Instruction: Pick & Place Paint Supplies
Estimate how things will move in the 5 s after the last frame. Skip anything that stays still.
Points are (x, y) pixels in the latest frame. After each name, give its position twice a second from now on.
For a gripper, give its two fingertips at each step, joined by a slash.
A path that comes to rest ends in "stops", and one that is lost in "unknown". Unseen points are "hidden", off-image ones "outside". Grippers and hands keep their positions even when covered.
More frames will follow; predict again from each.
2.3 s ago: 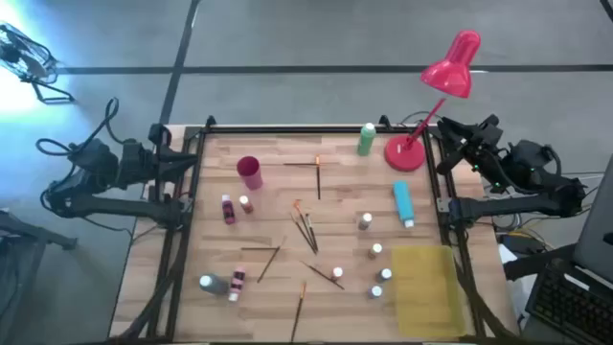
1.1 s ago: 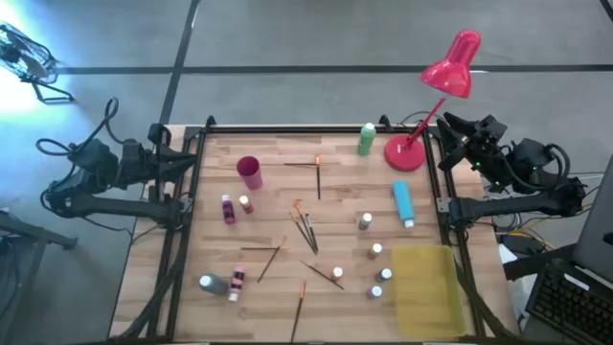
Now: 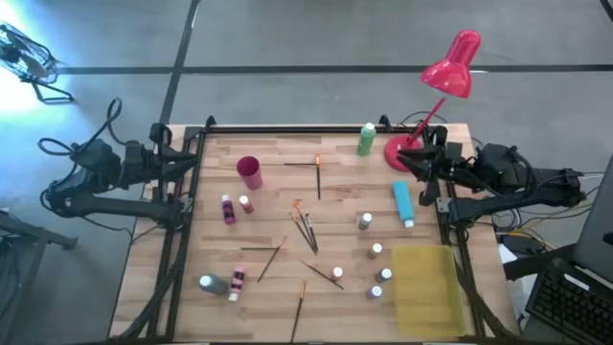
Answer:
robot's left gripper: (218, 161)/(218, 164) (226, 165)/(226, 172) (239, 155)/(243, 175) (241, 154)/(244, 172) (240, 154)/(244, 170) (243, 153)/(246, 169) (275, 147)/(278, 163) (297, 139)/(299, 154) (305, 138)/(306, 151) (308, 143)/(308, 155) (311, 157)/(311, 168)
robot's right gripper: (394, 158)/(395, 154) (385, 175)/(385, 167) (374, 171)/(378, 156) (371, 164)/(375, 153) (348, 162)/(350, 153) (342, 157)/(344, 147) (372, 159)/(374, 153) (393, 163)/(393, 161) (401, 167)/(401, 167) stops

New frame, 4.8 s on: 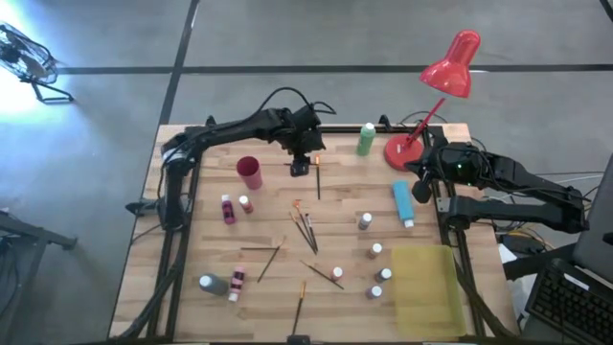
thin dark paintbrush: (306, 164) (306, 164) (306, 164) (306, 164) (306, 164) (306, 164) (306, 164) (306, 164) (307, 153) (308, 135) (289, 122)
robot's left gripper: (310, 153)/(310, 164) (313, 159)/(313, 170) (315, 157)/(315, 167) (313, 158)/(314, 168) (312, 161)/(313, 171) (312, 160)/(313, 169) (312, 162)/(312, 169) (312, 165)/(312, 166) (314, 159)/(314, 159) (316, 127)/(316, 128) (289, 115)/(289, 115)

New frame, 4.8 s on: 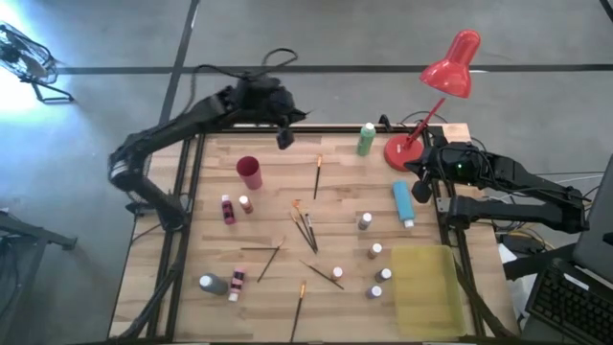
thin dark paintbrush: (303, 119) (269, 126) (255, 146) (248, 155) (250, 157) (251, 160) (253, 166) stops
robot's left gripper: (303, 115)/(303, 116) (273, 120)/(273, 120) (258, 137)/(258, 138) (249, 150)/(249, 151) (249, 153)/(250, 153) (252, 156)/(253, 157) (253, 157)/(255, 160) (258, 140)/(261, 144) (272, 150)/(272, 156) (282, 195)/(280, 202) (286, 221)/(284, 228)

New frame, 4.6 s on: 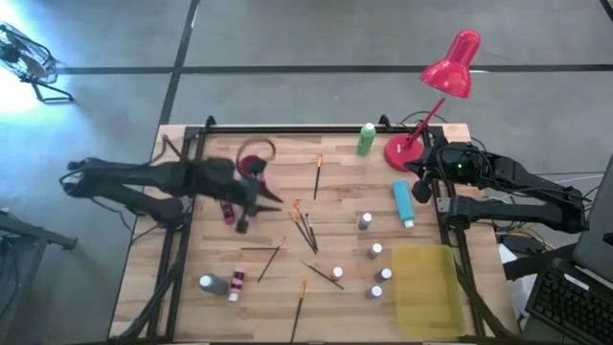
thin dark paintbrush: (263, 249) (263, 249) (263, 249) (263, 249) (263, 249) (263, 249) (263, 249) (271, 240) (297, 218) (283, 167) (266, 147)
robot's left gripper: (285, 204)/(283, 211) (285, 224)/(283, 232) (285, 241)/(281, 255) (286, 245)/(282, 259) (287, 243)/(283, 256) (289, 245)/(285, 256) (288, 250)/(287, 252) (294, 247)/(294, 248) (308, 218)/(307, 218) (290, 156)/(290, 156) (267, 134)/(267, 134)

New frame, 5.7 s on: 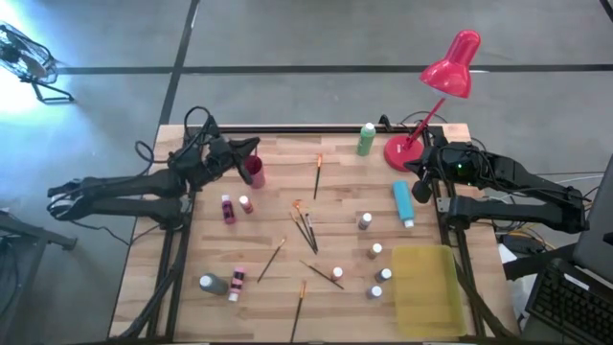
thin dark paintbrush: (257, 147) (255, 145) (253, 148) (252, 151) (254, 154) (254, 159) (255, 163) (255, 164) (255, 165) stops
robot's left gripper: (259, 139)/(259, 139) (257, 135)/(257, 135) (255, 140)/(255, 140) (254, 143)/(254, 143) (258, 146)/(258, 146) (259, 149)/(259, 149) (257, 156)/(257, 156) (257, 156)/(257, 156) (257, 157)/(258, 157) (257, 156)/(259, 158) (260, 143)/(262, 146)

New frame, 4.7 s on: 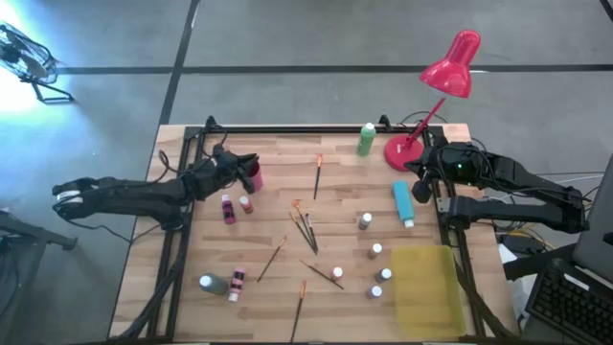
robot's left gripper: (257, 154)/(259, 157) (262, 136)/(265, 139) (275, 140)/(276, 144) (291, 157)/(291, 162) (301, 179)/(301, 186) (302, 202)/(299, 214) (302, 230)/(296, 241) (301, 245)/(295, 255) (301, 254)/(295, 264) (306, 256)/(299, 265) (305, 258)/(299, 267)

